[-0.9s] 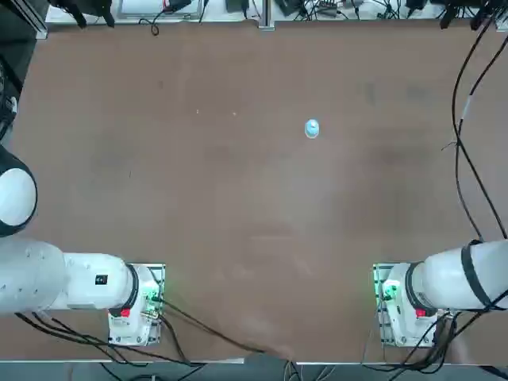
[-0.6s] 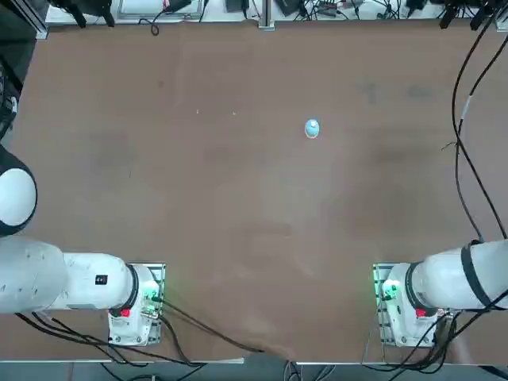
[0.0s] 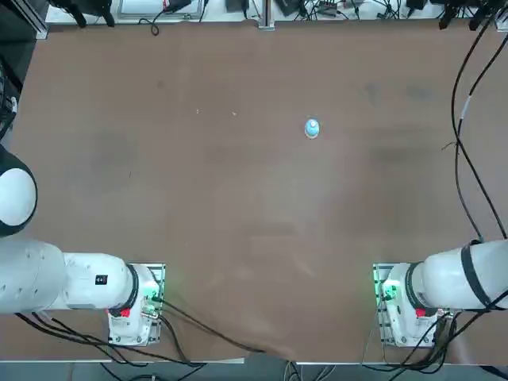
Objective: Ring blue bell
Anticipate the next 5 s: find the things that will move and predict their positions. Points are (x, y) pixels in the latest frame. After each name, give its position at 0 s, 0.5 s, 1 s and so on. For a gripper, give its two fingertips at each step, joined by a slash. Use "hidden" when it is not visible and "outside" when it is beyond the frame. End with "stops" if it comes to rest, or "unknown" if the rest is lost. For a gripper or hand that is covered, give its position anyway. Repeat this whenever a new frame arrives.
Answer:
right gripper: (442, 29)/(472, 29) (442, 29)/(472, 30) (441, 31)/(471, 32) (441, 31)/(471, 32) (439, 35)/(468, 36) (439, 46)/(448, 47) (419, 52)/(426, 53) (364, 70)/(369, 71) (334, 91)/(340, 92) (324, 107)/(329, 108) (314, 117)/(319, 117)

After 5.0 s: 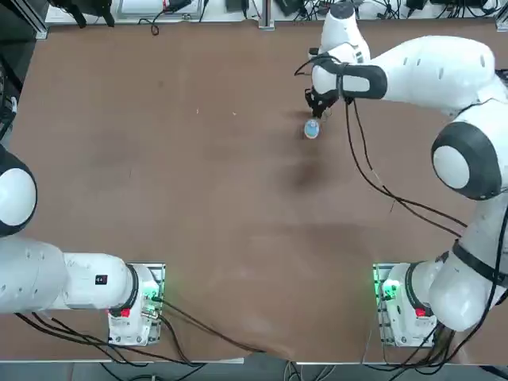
right gripper: (314, 117)/(319, 117) (313, 121)/(318, 122) (313, 122)/(318, 123) (312, 125)/(317, 125) (311, 125)/(316, 126) (311, 124)/(316, 125) (315, 114)/(320, 115) (331, 91)/(336, 92) (356, 68)/(366, 71) (382, 47)/(399, 51) (409, 25)/(433, 31)

